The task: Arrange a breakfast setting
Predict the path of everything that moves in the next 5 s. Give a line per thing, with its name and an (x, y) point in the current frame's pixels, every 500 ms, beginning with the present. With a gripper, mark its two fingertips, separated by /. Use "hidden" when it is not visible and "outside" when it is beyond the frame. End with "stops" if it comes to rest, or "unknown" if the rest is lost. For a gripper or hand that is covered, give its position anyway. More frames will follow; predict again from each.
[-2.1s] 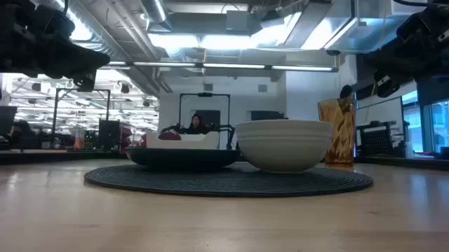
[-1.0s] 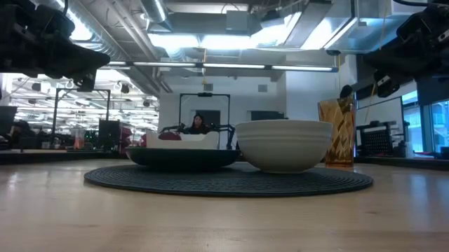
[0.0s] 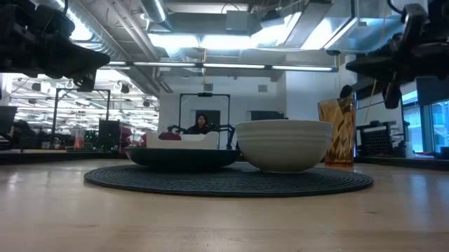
robot's left gripper: (108, 60)/(108, 60) (109, 22)/(109, 22) outside outside outside outside outside outside outside outside outside
robot's right gripper: (345, 67)/(345, 67) (349, 32)/(349, 32) (334, 17)/(331, 32) (304, 22)/(303, 44) (276, 25)/(278, 48) (274, 25)/(277, 46) (274, 28)/(277, 47) (275, 30)/(279, 48) (275, 36)/(279, 52) stops

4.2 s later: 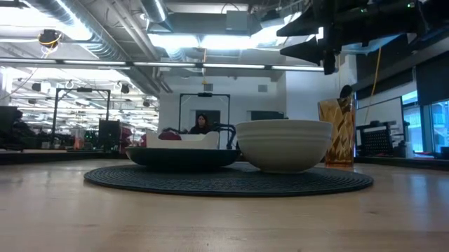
Panda Puffs cereal box: hidden hidden hidden (82, 63) (121, 47) (160, 31) (164, 22) hidden hidden hidden hidden
robot's right gripper: (275, 36)/(280, 52) (275, 37)/(281, 52) (276, 37)/(280, 51) (270, 7)/(270, 15) outside/(240, 4) outside/(220, 17) (184, 2)/(190, 20) outside outside outside outside

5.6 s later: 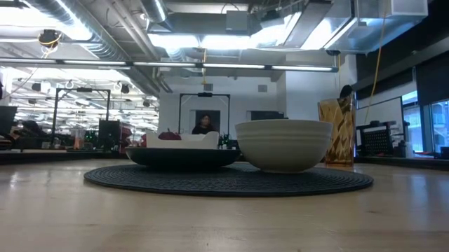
Panda Puffs cereal box: hidden (188, 14) (201, 32) (215, 46) (222, 47) (226, 50) (228, 55) (229, 53) (226, 51) (223, 50) (212, 49)
cereal puffs: hidden hidden hidden hidden (272, 99) (271, 98) (263, 105) (267, 105) hidden hidden hidden
robot's left gripper: outside (158, 1)/outside (176, 41)/(163, 46) (184, 48)/(170, 55) (197, 41)/(184, 49) (199, 40)/(185, 48) (202, 40)/(188, 48) (202, 37)/(188, 46) (202, 38)/(188, 46) (195, 45)/(181, 53) (175, 57)/(163, 61)

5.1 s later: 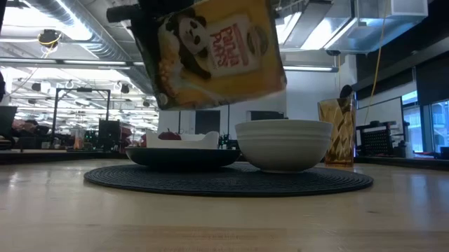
Panda Puffs cereal box: (209, 49) (187, 19) hidden hidden (179, 3) (185, 10) (184, 16) (39, 30) hidden hidden hidden
robot's left gripper: (171, 57)/(160, 61) (157, 26)/(153, 25) outside outside outside outside outside outside outside outside outside

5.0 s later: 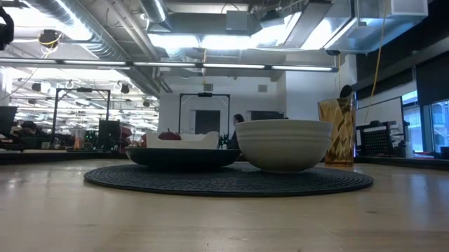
robot's left gripper: outside outside outside outside outside outside (200, 16)/(195, 6) (198, 22)/(194, 13) (203, 28)/(202, 19) (215, 3)/outside outside
robot's right gripper: outside outside outside outside/(296, 2) outside outside outside outside outside outside outside

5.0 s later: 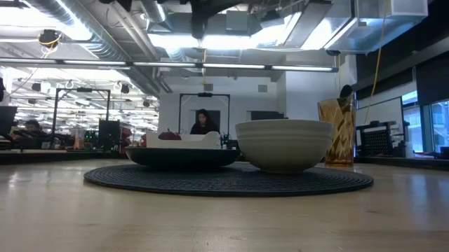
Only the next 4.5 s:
bagel half: hidden hidden (216, 72) (183, 107) (155, 137) hidden hidden hidden hidden hidden
robot's left gripper: outside outside (238, 4)/(238, 2) (165, 109)/(165, 108) (148, 131)/(149, 129) (173, 95)/(178, 91) (185, 91)/(192, 89) (168, 119)/(176, 120) (168, 125)/(175, 125) (168, 131)/(170, 131)
robot's right gripper: outside outside outside outside outside outside/(304, 3) (299, 17)/(303, 20) (291, 16)/(297, 20) (294, 18)/(300, 22) (295, 19)/(301, 22)

